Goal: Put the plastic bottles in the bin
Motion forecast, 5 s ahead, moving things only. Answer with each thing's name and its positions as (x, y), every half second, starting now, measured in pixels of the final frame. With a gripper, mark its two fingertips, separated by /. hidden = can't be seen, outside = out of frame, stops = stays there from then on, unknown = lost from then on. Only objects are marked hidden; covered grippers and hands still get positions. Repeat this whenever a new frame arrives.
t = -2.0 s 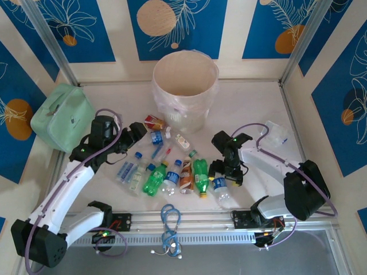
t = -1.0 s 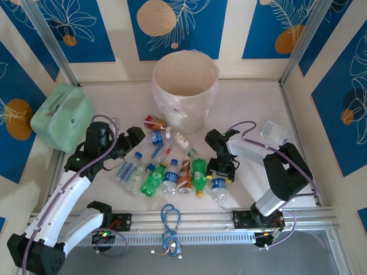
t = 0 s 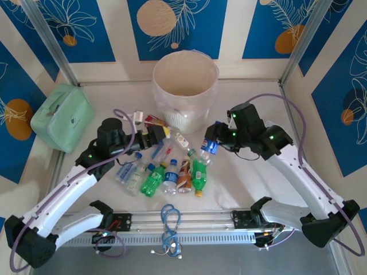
clear Pepsi bottle: (210, 146) (195, 125) (192, 124) (191, 119) (188, 99) (186, 78) (186, 87) (186, 91) stops
green bottle with yellow cap: (199, 176) (199, 176) (199, 176) (199, 176) (199, 176) (199, 176) (199, 176) (199, 176) (199, 176) (200, 176) (204, 168)
robot's left gripper: (158, 136)/(168, 131) (182, 131)/(192, 135) (188, 133)/(196, 137) (186, 130)/(194, 135) (181, 88)/(192, 90) (176, 82)/(188, 81) (173, 81)/(191, 79) (152, 105)/(167, 104) (143, 134)/(158, 133) (146, 137)/(160, 134) (150, 137)/(163, 135)
robot's right gripper: (208, 135)/(217, 140) (195, 112)/(202, 118) (192, 110)/(199, 117) (196, 107)/(207, 119) (220, 130)/(232, 143) (213, 152)/(228, 163) (207, 162)/(224, 169) (197, 169)/(215, 174) (194, 171)/(209, 174) (196, 171)/(207, 174) (201, 160)/(211, 165)

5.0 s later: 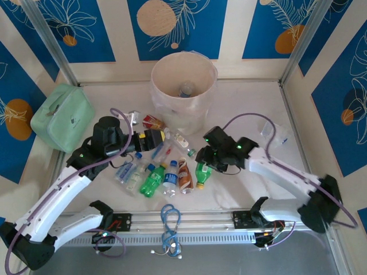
green bottle with yellow cap: (204, 168) (208, 137) (205, 135) (201, 133) (200, 132) (193, 117) (196, 57) (189, 79) (184, 96) stops
robot's left gripper: (150, 137)/(163, 135) (179, 146)/(185, 148) (190, 152)/(196, 155) (193, 152)/(197, 155) (192, 152)/(195, 154) (184, 139)/(188, 141) (188, 82)/(194, 83) (185, 83)/(191, 84) (182, 87)/(197, 88) (153, 93)/(170, 93) (131, 139)/(146, 136)
robot's right gripper: (201, 160)/(211, 164) (209, 129)/(216, 136) (206, 123)/(211, 131) (204, 123)/(209, 131) (202, 124)/(207, 132) (214, 129)/(224, 142) (216, 142)/(227, 155) (217, 146)/(228, 159) (211, 149)/(225, 160) (196, 154)/(211, 157) (186, 151)/(201, 150)

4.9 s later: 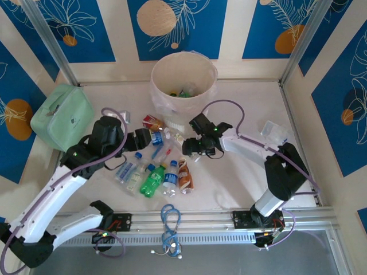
clear bottle with green neck band: (184, 144) (185, 144) (189, 144) (192, 146) (185, 147) (178, 144) (175, 138) (173, 130) (171, 109) (178, 88) (184, 79)
robot's left gripper: (133, 136)/(148, 133) (131, 140)/(146, 137) (132, 141)/(147, 137) (133, 140)/(148, 136) (150, 138)/(165, 133) (162, 138)/(174, 134) (171, 139)/(178, 136) (170, 138)/(176, 136) (162, 90)/(170, 87) (172, 55)/(181, 52) (176, 75)/(184, 72)
robot's right gripper: (188, 152)/(203, 151) (186, 155)/(199, 153) (188, 157)/(198, 155) (193, 158)/(201, 156) (184, 163)/(191, 161) (176, 161)/(183, 158) (174, 160)/(181, 158) (173, 159)/(188, 154) (204, 154)/(220, 156) (203, 162)/(218, 164) (202, 164)/(217, 165)

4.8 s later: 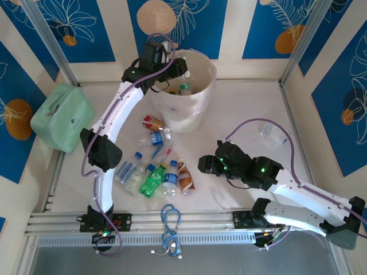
clear Pepsi bottle: (188, 89) (189, 92) (189, 95) stops
green bottle with yellow cap: (181, 94) (181, 97) (182, 101) stops
clear bottle with green neck band: (182, 75) (186, 85) (189, 96) (192, 102) stops
brown coffee bottle: (185, 178) (185, 178) (185, 178) (185, 178) (185, 178) (185, 178) (187, 178) (189, 176) (187, 166) (181, 156) (176, 154)
white bin with plastic liner: (182, 89) (183, 93) (184, 96) stops
robot's left gripper: (175, 69)/(184, 66) (179, 83)/(188, 80) (182, 92)/(193, 89) (177, 86)/(195, 82) (134, 109)/(155, 105) (122, 146)/(141, 140) (127, 146)/(144, 140) (129, 147)/(145, 141) (136, 146)/(151, 139) (148, 141)/(160, 134) (163, 136)/(170, 129)
robot's right gripper: (202, 163)/(216, 165) (202, 164)/(216, 166) (203, 165)/(217, 167) (197, 170)/(216, 171) (183, 178)/(201, 176) (181, 185)/(197, 181) (183, 186)/(197, 183) (186, 185)/(196, 183) (187, 177)/(196, 176) (179, 165)/(188, 164) (175, 166)/(184, 163)

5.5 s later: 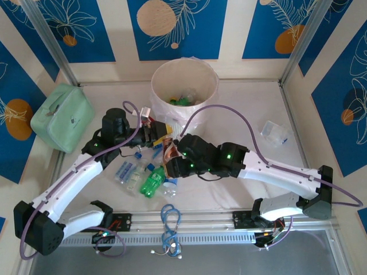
brown coffee bottle: (170, 155) (170, 155) (170, 151) (172, 125) (177, 87) (180, 81) (180, 89) (184, 88) stops
robot's left gripper: (167, 136)/(172, 131) (169, 135)/(171, 132) (168, 132)/(171, 130) (161, 104)/(164, 100) (162, 66)/(165, 62) (169, 59)/(172, 51) (171, 64)/(179, 50) (120, 93)/(131, 81) (119, 134)/(133, 123) (120, 140)/(133, 129) (123, 143)/(135, 132)
robot's right gripper: (170, 168)/(179, 165) (170, 169)/(179, 166) (168, 168)/(186, 163) (194, 156)/(212, 154) (195, 162)/(213, 161) (196, 165)/(214, 165) (194, 170)/(213, 169) (177, 177)/(197, 174) (167, 185)/(185, 181) (164, 188)/(182, 183) (166, 190)/(183, 186)

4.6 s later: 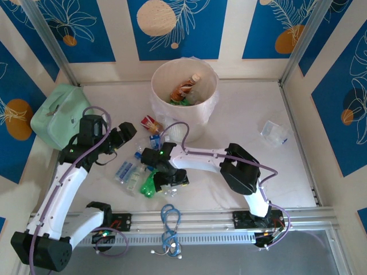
clear Pepsi bottle: (170, 180) (172, 178) (174, 175) (171, 165) (171, 156) (171, 156) (171, 155) (171, 156) (172, 156) (169, 137) (174, 99)
robot's left gripper: (121, 141)/(134, 130) (123, 143)/(135, 133) (126, 143)/(138, 132) (146, 141)/(154, 132) (162, 138)/(168, 130) (166, 130)/(169, 122) (170, 138)/(173, 132) (172, 138)/(174, 134) (173, 137)/(174, 135) (162, 119)/(164, 117) (162, 74)/(164, 71)
robot's right gripper: (165, 188)/(182, 183) (167, 190)/(182, 186) (170, 188)/(182, 185) (165, 180)/(176, 176) (163, 171)/(173, 166) (165, 172)/(174, 168) (164, 170)/(174, 166) (164, 172)/(173, 168) (164, 172)/(174, 169) (175, 165)/(194, 159) (199, 160)/(219, 160)

